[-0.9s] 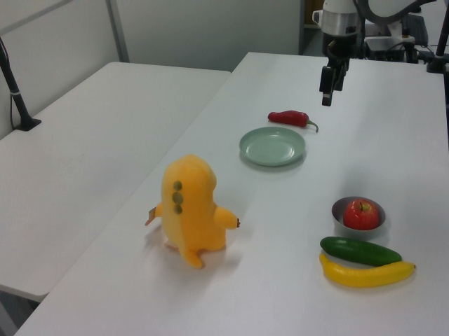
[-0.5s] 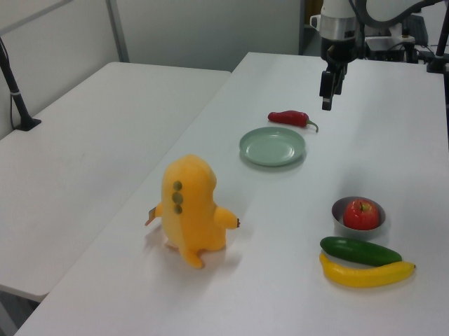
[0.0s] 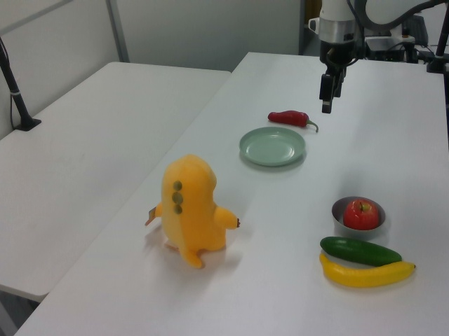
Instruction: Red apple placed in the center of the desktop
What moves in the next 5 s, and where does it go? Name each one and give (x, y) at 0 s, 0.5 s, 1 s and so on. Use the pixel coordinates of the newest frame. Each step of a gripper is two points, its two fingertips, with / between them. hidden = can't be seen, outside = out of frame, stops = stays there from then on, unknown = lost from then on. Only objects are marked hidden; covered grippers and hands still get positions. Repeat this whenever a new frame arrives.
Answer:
red apple: (361, 216) (361, 216) (361, 216) (361, 216) (361, 217) (363, 219) (363, 217) (363, 205) (352, 179) (334, 146) (324, 132)
gripper: (336, 98)/(327, 113) (338, 118)/(334, 135) (347, 147)/(349, 168) (359, 168)/(364, 192) (356, 197)/(364, 222) (355, 208)/(361, 227) (355, 209)/(361, 227) (355, 198)/(360, 216) (350, 170)/(353, 186) (333, 134)/(329, 147) (326, 115)/(319, 126)

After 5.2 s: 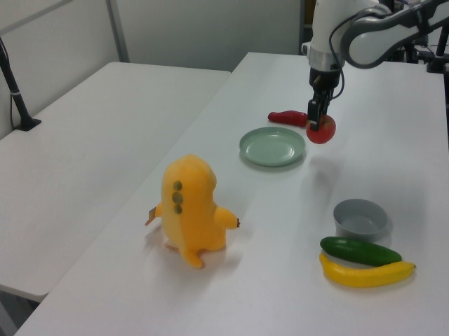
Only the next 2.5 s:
red apple: (321, 129) (321, 133) (320, 137) stops
gripper: (323, 118)/(315, 129) (323, 123)/(315, 134) (322, 127)/(315, 138) (324, 123)/(313, 139) (325, 113)/(314, 129) (324, 98)/(311, 114)

